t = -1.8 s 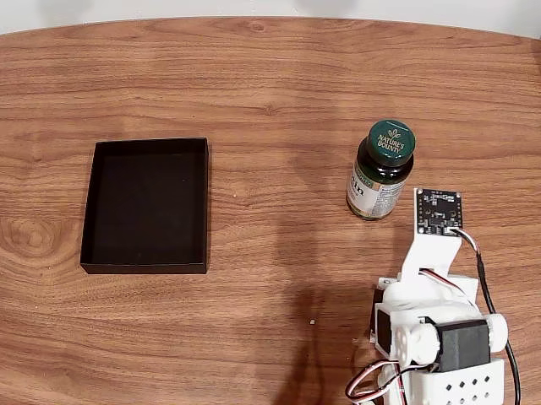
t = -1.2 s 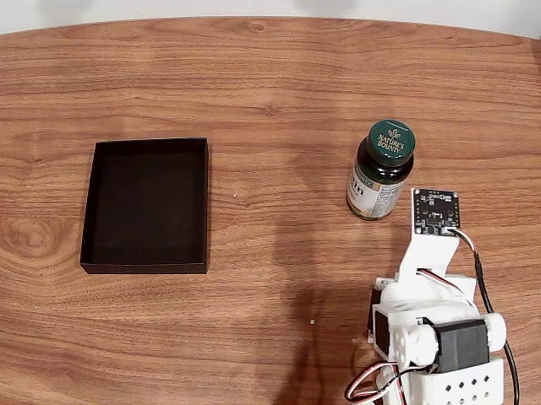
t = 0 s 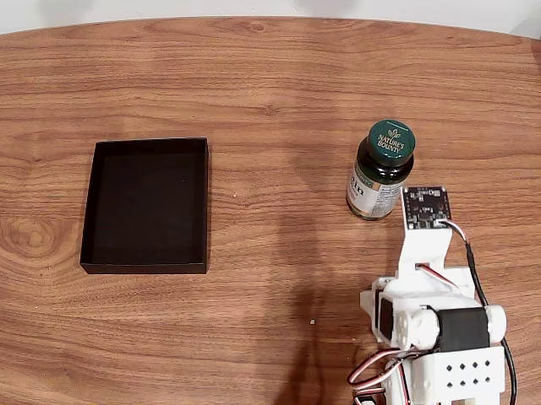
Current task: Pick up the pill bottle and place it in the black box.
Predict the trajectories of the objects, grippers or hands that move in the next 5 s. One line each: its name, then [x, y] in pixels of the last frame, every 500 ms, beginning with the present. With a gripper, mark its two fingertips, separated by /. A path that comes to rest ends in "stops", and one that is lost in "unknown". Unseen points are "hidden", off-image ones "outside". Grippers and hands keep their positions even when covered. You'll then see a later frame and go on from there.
gripper: [416, 189]/[413, 205] [436, 147]/[428, 172] [422, 149]/[411, 186] [421, 133]/[409, 180] [433, 121]/[421, 166] [442, 117]/[431, 159] [441, 112]/[428, 151] [432, 115]/[419, 152] [430, 105]/[419, 141] [430, 96]/[419, 132] [420, 90]/[413, 123]

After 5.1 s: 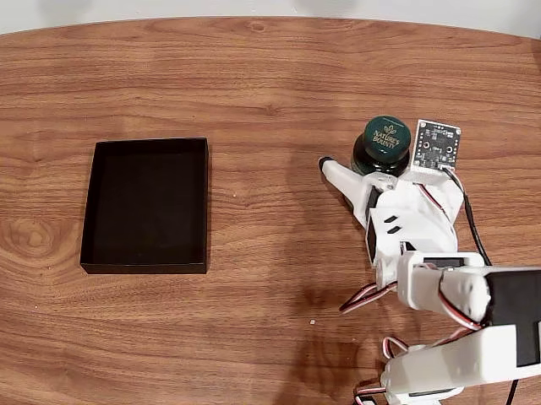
green pill bottle: [377, 166] [376, 154] [368, 161] [355, 156] [327, 138] [291, 112] [256, 101] [218, 115] [181, 129] [148, 145] [134, 163]
gripper: [416, 88]/[411, 119] [414, 84]/[411, 107] [401, 89]/[399, 111] [388, 89]/[386, 109] [366, 62]/[360, 77] [323, 38]/[313, 51] [296, 21]/[286, 35] [237, 31]/[232, 47] [191, 58]/[189, 72] [161, 75]/[159, 90] [135, 97]/[137, 115]

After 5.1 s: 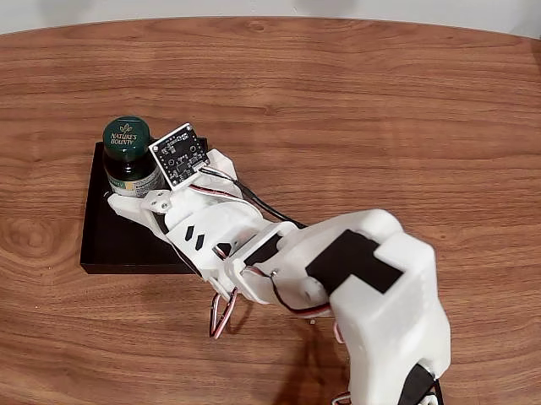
gripper: [135, 102]/[138, 119] [131, 102]/[134, 118] [147, 109]/[153, 133] [162, 111]/[168, 138] [193, 95]/[194, 125] [260, 76]/[258, 104] [292, 92]/[289, 116] [317, 106]/[314, 126] [331, 147]/[332, 153] [343, 191]/[343, 191] [368, 196]/[368, 196]

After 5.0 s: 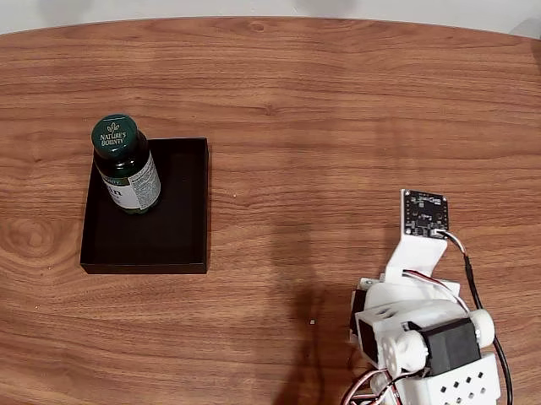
gripper: [368, 196]/[368, 196] [396, 197]/[396, 197] stops

